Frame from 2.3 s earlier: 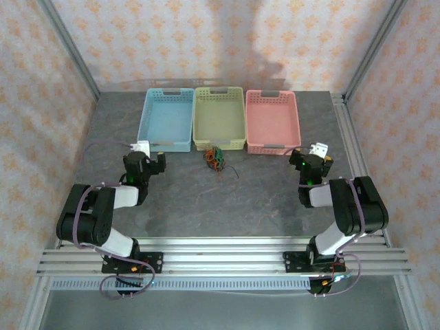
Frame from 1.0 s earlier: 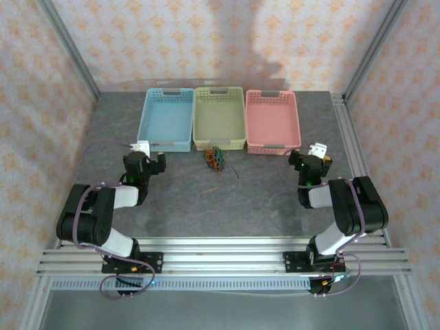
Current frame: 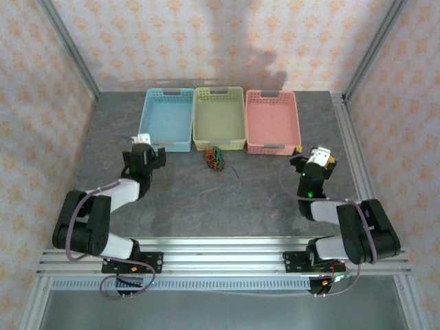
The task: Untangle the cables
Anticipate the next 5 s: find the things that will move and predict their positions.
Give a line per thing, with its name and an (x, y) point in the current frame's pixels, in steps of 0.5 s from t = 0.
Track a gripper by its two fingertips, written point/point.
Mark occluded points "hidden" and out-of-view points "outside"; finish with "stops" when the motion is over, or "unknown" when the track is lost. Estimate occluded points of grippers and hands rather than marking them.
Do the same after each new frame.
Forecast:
orange cable: (213, 159) (213, 159) (213, 159) (213, 161) (214, 164) (217, 173) (217, 175) (217, 177) (219, 177) stops
orange cable: (211, 158) (211, 158) (211, 158) (210, 159) (210, 161) (213, 170) (214, 173) (214, 175) (216, 175) stops
green cable: (218, 156) (218, 156) (218, 156) hidden hidden (219, 170) (220, 171) (220, 173) (222, 173) (225, 172) (225, 171)
green cable: (217, 159) (217, 159) (217, 159) hidden hidden (216, 173) (217, 174) (217, 175) (219, 175) stops
black cable: (217, 161) (217, 161) (217, 161) (217, 162) (218, 166) (219, 177) (219, 177) (219, 178) (221, 177) (224, 176) (224, 176)
robot's left gripper: (133, 151)/(157, 149) (114, 151)/(138, 139) (127, 159)/(147, 147) (131, 158)/(151, 147) (146, 155)/(166, 148) (182, 148)/(199, 151) (193, 158)/(209, 162) (198, 158)/(214, 162) (196, 158)/(212, 161) (201, 161)/(215, 164) (207, 161)/(217, 164)
robot's right gripper: (303, 148)/(327, 156) (305, 142)/(329, 152) (248, 134)/(265, 135) (211, 158)/(227, 154) (217, 161)/(218, 160) (222, 170)/(222, 170) (219, 165)/(219, 165) (222, 166)/(222, 166) (225, 168)/(225, 168) (232, 165)/(232, 165) (233, 164)/(233, 164)

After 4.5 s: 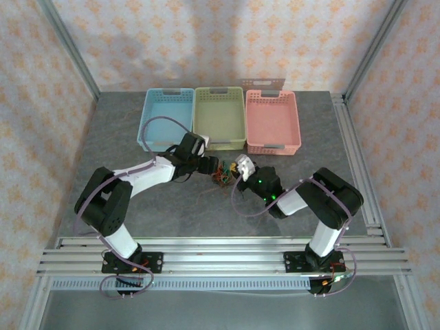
orange cable: (221, 176) (221, 175) (221, 175) (216, 171) (209, 167) (205, 163) (215, 166) (220, 167) (218, 167) (215, 166) (219, 167)
orange cable: (219, 174) (219, 173) (219, 173) (210, 170) (198, 166) (188, 163) (183, 166) (183, 168) (191, 167) (199, 166) (202, 167)
green cable: (225, 172) (225, 171) (225, 171) (237, 166) (251, 160) (264, 155) (270, 158) (269, 161) (257, 164) (244, 166) hidden
green cable: (223, 175) (223, 174) (223, 174) (210, 173) (195, 171) (182, 171) (176, 175) (173, 177) hidden hidden hidden
black cable: (224, 176) (224, 176) (224, 175) (231, 170) (239, 164) (247, 160) (253, 162) (255, 163) (251, 164) (248, 164) (246, 166)
robot's left gripper: (201, 161)/(215, 163) (206, 161)/(217, 164) (212, 163)/(212, 163) (184, 158)/(184, 158) (158, 156)/(158, 156) (144, 158)/(144, 158) (129, 164)/(129, 164) (134, 162)/(134, 162) (166, 152)/(166, 152) (193, 159)/(193, 159) (207, 162)/(207, 162)
robot's right gripper: (232, 165)/(232, 165) (233, 164)/(233, 164) (233, 163)/(233, 163) (246, 156)/(246, 156) (275, 147)/(275, 147) (284, 150)/(284, 150) (298, 153)/(298, 153) (288, 148)/(288, 148) (238, 159)/(249, 154) (216, 175)/(227, 162) (204, 180)/(212, 167)

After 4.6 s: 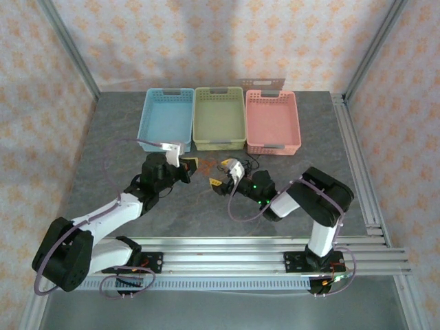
orange cable: (214, 166) (220, 167) (226, 168) (230, 165) (232, 156) (232, 151) (231, 148) (229, 146) (225, 147) (223, 152) (224, 153)
orange cable: (201, 166) (203, 167) (205, 168) (207, 168) (209, 168) (210, 169) stops
robot's left gripper: (197, 159)/(197, 159) (208, 163)/(208, 163) (198, 155)/(210, 159) (189, 155)/(209, 160) (204, 159)/(222, 170) (205, 161)/(221, 172) (209, 163)/(226, 176) (208, 162)/(224, 175) (208, 162)/(223, 174) (214, 165)/(225, 176) (216, 167)/(223, 174)
robot's right gripper: (211, 178)/(222, 164) (206, 177)/(210, 170) (218, 165)/(218, 165) (237, 143)/(237, 143) (232, 125)/(232, 125) (234, 110)/(234, 110) (234, 109)/(234, 109) (232, 102)/(232, 102) (221, 113)/(221, 113) (209, 133)/(209, 133) (215, 135)/(215, 135)

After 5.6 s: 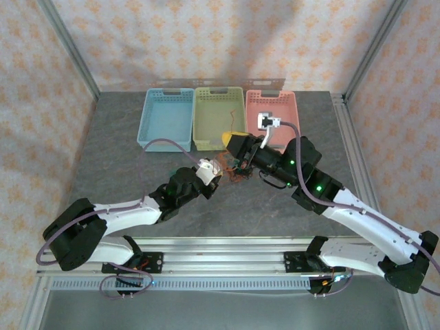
orange cable: (232, 154) (247, 152) (267, 154) (279, 154) (292, 154) (281, 159) (262, 182) (252, 191) (249, 192) stops
orange cable: (216, 171) (219, 170) (206, 166) (198, 168) (189, 170) (189, 170) stops
green cable: (239, 166) (238, 166) (237, 166) (229, 167) (221, 168) (221, 169) (218, 171) (217, 171) (217, 171) (217, 171) hidden
black cable: (244, 168) (245, 167) (243, 166) (235, 168) (227, 169) (227, 170) (226, 171) (225, 172) stops
robot's left gripper: (221, 171)/(221, 171) (208, 161)/(208, 161) (167, 150)/(167, 150) (151, 154)/(151, 154) (140, 157)/(140, 157) stops
robot's right gripper: (224, 134)/(224, 134) (278, 121)/(278, 121) (328, 130)/(328, 130) (339, 134)/(340, 134) (378, 131)/(378, 131) (390, 119)/(390, 119) (316, 149)/(327, 155) (265, 160)/(274, 160) (221, 172)/(228, 169) (214, 182)/(219, 177) (212, 188)/(217, 183)

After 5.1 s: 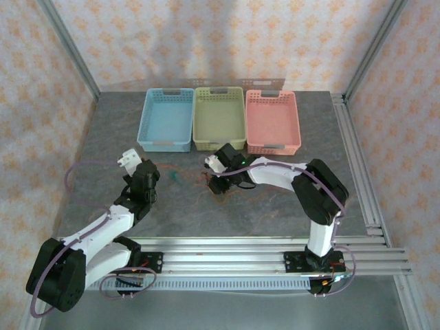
orange cable: (249, 192) (251, 190) (263, 167) (274, 145) (249, 110) (199, 65) (195, 88) (190, 110) (187, 123) (185, 121) (182, 124)
green cable: hidden (226, 170) (232, 168) (237, 166) stops
robot's right gripper: (212, 188)/(217, 184) (226, 172)/(226, 172) (300, 145)/(300, 145) (301, 143)/(301, 143) (269, 91)/(269, 91) (208, 36)/(208, 36) outside (185, 45)/(185, 45) (181, 107)/(181, 107) (174, 99)/(174, 99) (165, 102)/(174, 99)

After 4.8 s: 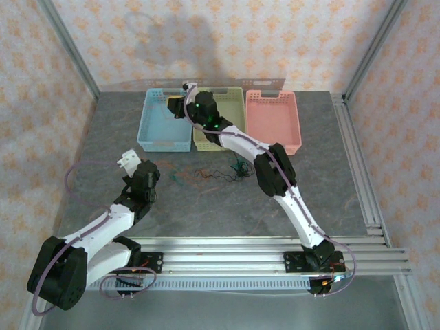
robot's right gripper: (167, 100)/(169, 99) (173, 116)/(184, 111) (204, 109)/(212, 104) (198, 123)/(206, 115) (198, 129)/(204, 121) (201, 125)/(201, 125) (201, 105)/(202, 104) (205, 116)/(213, 109) (211, 126)/(219, 119) (214, 129)/(217, 126) (206, 115)/(206, 115)

